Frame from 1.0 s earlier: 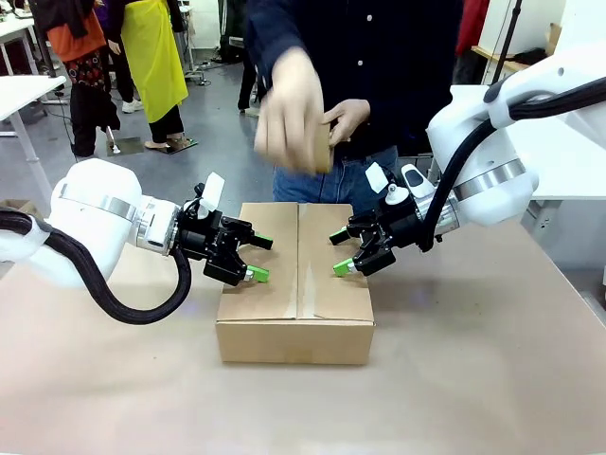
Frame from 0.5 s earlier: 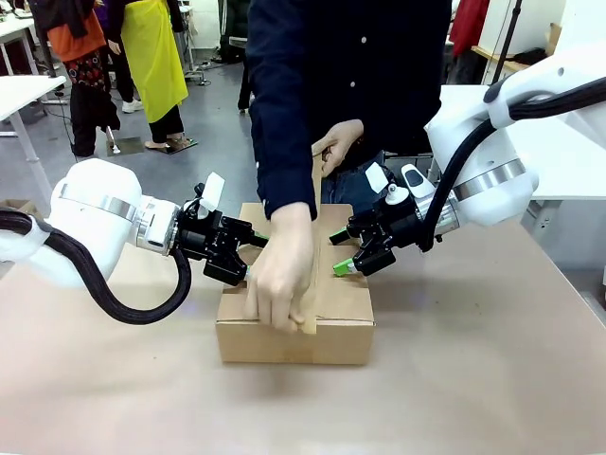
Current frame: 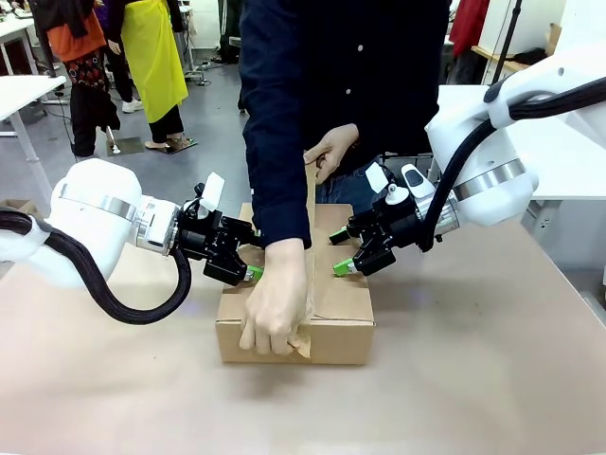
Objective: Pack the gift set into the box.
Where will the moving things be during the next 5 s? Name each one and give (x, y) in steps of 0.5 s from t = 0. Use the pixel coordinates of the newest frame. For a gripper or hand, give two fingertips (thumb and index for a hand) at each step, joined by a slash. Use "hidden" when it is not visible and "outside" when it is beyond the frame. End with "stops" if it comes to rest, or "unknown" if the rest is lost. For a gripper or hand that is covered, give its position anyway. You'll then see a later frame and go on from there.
brown packing tape roll: (306, 177) (305, 177) (305, 177) (304, 176) (304, 180) (305, 190) (307, 196) (322, 195) (350, 193) (370, 204) hidden
hand on the left: (300, 345)/(285, 354) (313, 314)/(295, 336) (326, 282)/(305, 319) (339, 251)/(314, 301) (335, 226)/(312, 273) (331, 206)/(311, 247) (324, 184)/(310, 218) (314, 193)/(303, 214) (306, 202)/(297, 216) outside outside
hand on the right: (303, 159)/(317, 182) (303, 160)/(317, 183) (302, 160)/(317, 184) (302, 160)/(316, 185) (303, 160)/(315, 184) (310, 173)/(317, 194) (313, 179)/(316, 200) (319, 183)/(330, 201) (347, 180)/(361, 198) (382, 185)/(392, 203) (379, 207)/(384, 221)
robot's left gripper: (268, 278)/(273, 246) (268, 278)/(273, 246) (268, 278)/(273, 246) (268, 278)/(273, 246) (268, 278)/(273, 246) (268, 278)/(273, 246) (268, 278)/(273, 246) (268, 278)/(273, 246) (268, 278)/(273, 246) (268, 278)/(273, 246) (198, 233)/(212, 207)
robot's right gripper: (332, 243)/(335, 270) (332, 243)/(335, 270) (332, 243)/(335, 270) (332, 243)/(335, 270) (332, 244)/(335, 270) (332, 244)/(335, 270) (332, 244)/(335, 270) (332, 244)/(335, 270) (332, 244)/(335, 270) (332, 244)/(335, 270) (395, 209)/(403, 224)

